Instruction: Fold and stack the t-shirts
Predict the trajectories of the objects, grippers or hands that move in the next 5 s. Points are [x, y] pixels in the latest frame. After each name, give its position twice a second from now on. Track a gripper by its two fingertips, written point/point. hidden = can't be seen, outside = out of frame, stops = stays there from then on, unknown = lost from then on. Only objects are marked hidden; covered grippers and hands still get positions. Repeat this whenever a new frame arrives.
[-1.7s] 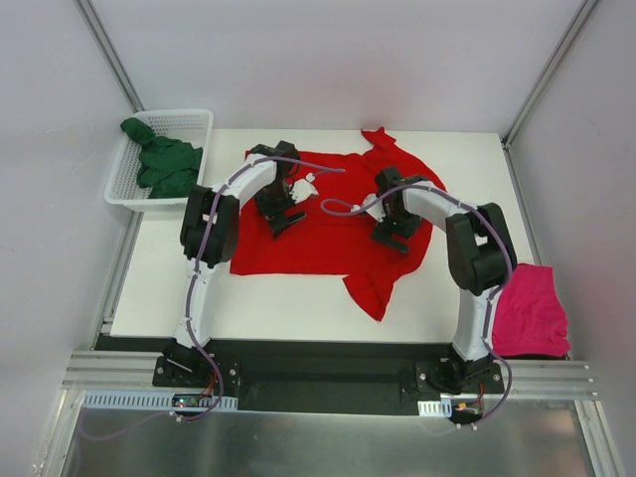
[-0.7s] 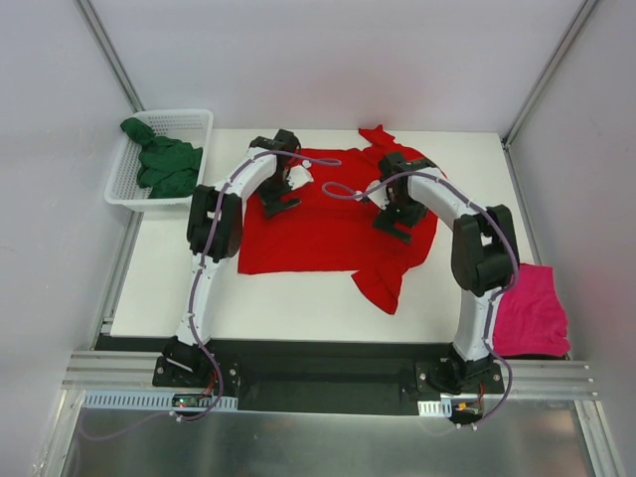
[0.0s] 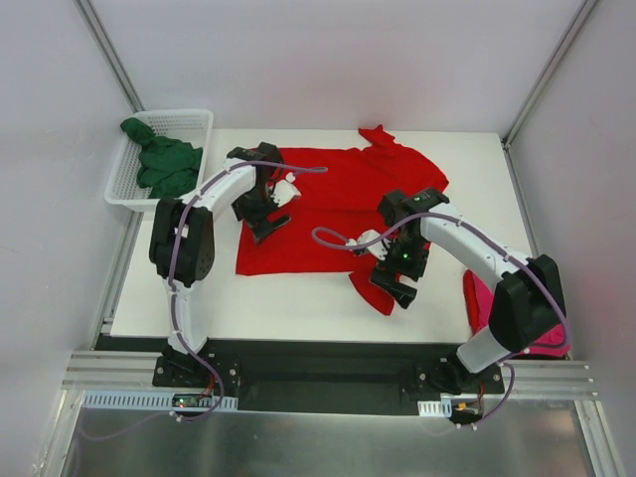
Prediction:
robot's left gripper: [242, 219]/[259, 244] [231, 240]/[251, 264] [221, 245]/[241, 271] [219, 244]/[239, 270] [219, 243]/[239, 270] [220, 241]/[240, 267] [220, 240]/[241, 266] stops
robot's right gripper: [403, 307]/[412, 280] [394, 330]/[394, 299] [373, 312]/[374, 280] [373, 326]/[372, 294] [389, 332]/[387, 305] [412, 336]/[408, 306] [423, 315]/[422, 281] [411, 330]/[418, 302] [394, 314]/[413, 297] [402, 315]/[422, 296] [411, 308]/[411, 308]

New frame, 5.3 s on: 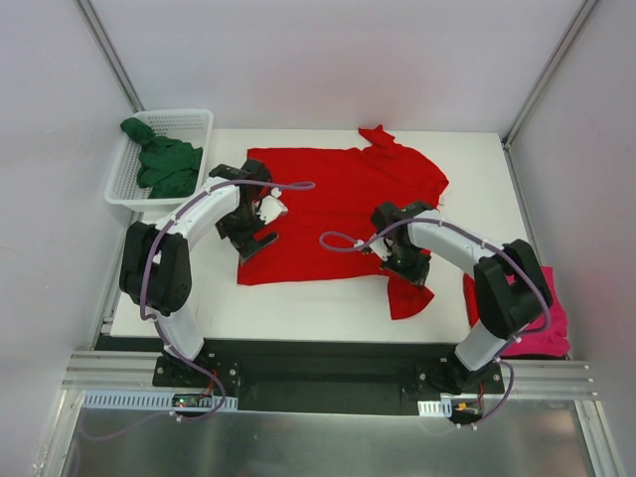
robot's right gripper: [420, 288]/[420, 288] [426, 271]/[426, 271] [416, 280]/[416, 280] [420, 315]/[428, 284] [417, 323]/[429, 298] [418, 316]/[428, 299] [424, 324]/[432, 307] [426, 324]/[428, 320] [430, 319]/[430, 319] [442, 323]/[442, 323] [451, 334]/[451, 334]

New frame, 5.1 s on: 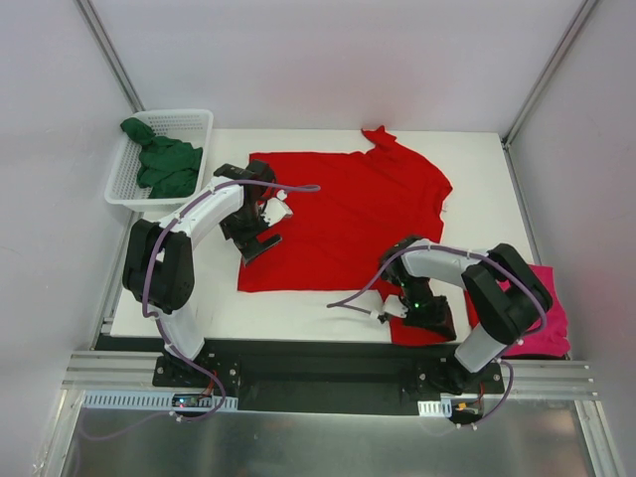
robot's right gripper: [452, 338]/[452, 338] [436, 314]/[442, 288] [429, 305]/[438, 279] [429, 301]/[436, 286] [429, 312]/[439, 305] [429, 309]/[440, 304] [431, 310]/[441, 303] [430, 305]/[438, 300] [429, 307]/[435, 302] [426, 311]/[428, 309] [427, 312]/[427, 312]

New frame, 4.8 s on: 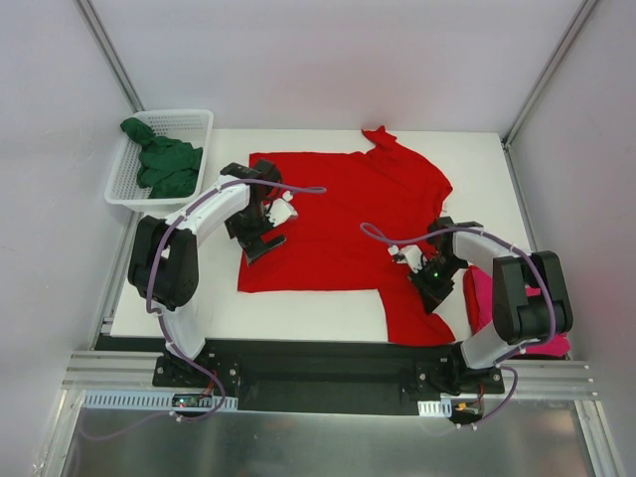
robot's left gripper: [234, 237]/[251, 264] [235, 237]/[251, 265] [235, 237]/[252, 265] [235, 237]/[251, 265] [241, 216]/[258, 245] [268, 199]/[284, 225] [267, 198]/[282, 225] [268, 186]/[285, 210] [265, 187]/[282, 212] [249, 191]/[266, 217] [248, 190]/[264, 216]
robot's right gripper: [427, 312]/[427, 312] [435, 319]/[435, 319] [443, 315]/[443, 315] [442, 328]/[457, 310] [441, 263]/[464, 236] [426, 246]/[445, 221] [433, 218]/[452, 193] [435, 235]/[453, 210] [429, 269]/[447, 246] [412, 279]/[428, 259] [417, 288]/[430, 267]

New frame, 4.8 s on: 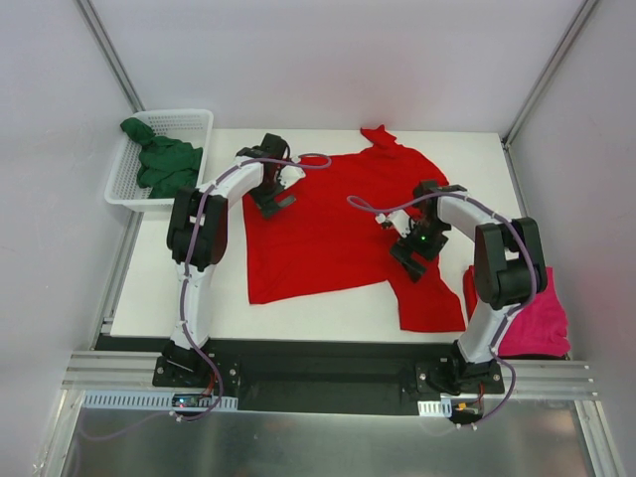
red t-shirt: [354, 227] [356, 237] [344, 245] [337, 246] stops
robot's left gripper: [248, 191]/[264, 216] [248, 190]/[264, 216] [233, 201]/[249, 227] [224, 205]/[241, 230] [244, 218]/[259, 246] [242, 245]/[258, 271] [238, 256]/[254, 281] [241, 240]/[257, 266] [241, 227]/[258, 253] stops
robot's right gripper: [414, 281]/[428, 261] [423, 306]/[433, 286] [420, 317]/[428, 298] [408, 326]/[413, 306] [399, 324]/[404, 303] [398, 332]/[404, 315] [397, 336]/[404, 318] [403, 293]/[416, 271] [410, 270]/[425, 245] [416, 245]/[431, 218] [413, 235]/[425, 207]

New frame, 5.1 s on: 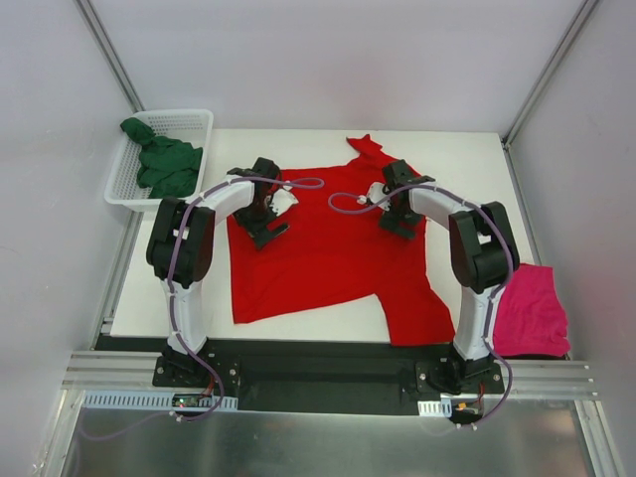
red t-shirt: [339, 242] [341, 242] [346, 245] [346, 245] [345, 245] [344, 245] [340, 239] [336, 232] stops
robot's left gripper: [241, 224]/[259, 249] [240, 214]/[259, 238] [240, 201]/[259, 225] [236, 188]/[255, 214] [252, 170]/[268, 196] [255, 176]/[269, 202] [253, 160]/[266, 187] [248, 154]/[261, 182] [244, 152]/[258, 179] [249, 153]/[266, 181] [259, 190]/[275, 215]
robot's right gripper: [414, 234]/[425, 206] [422, 248]/[431, 220] [430, 263]/[439, 236] [422, 231]/[437, 203] [422, 218]/[436, 191] [423, 213]/[437, 186] [421, 199]/[433, 171] [420, 185]/[428, 157] [420, 163]/[429, 135] [417, 187]/[434, 160] [399, 222]/[417, 206]

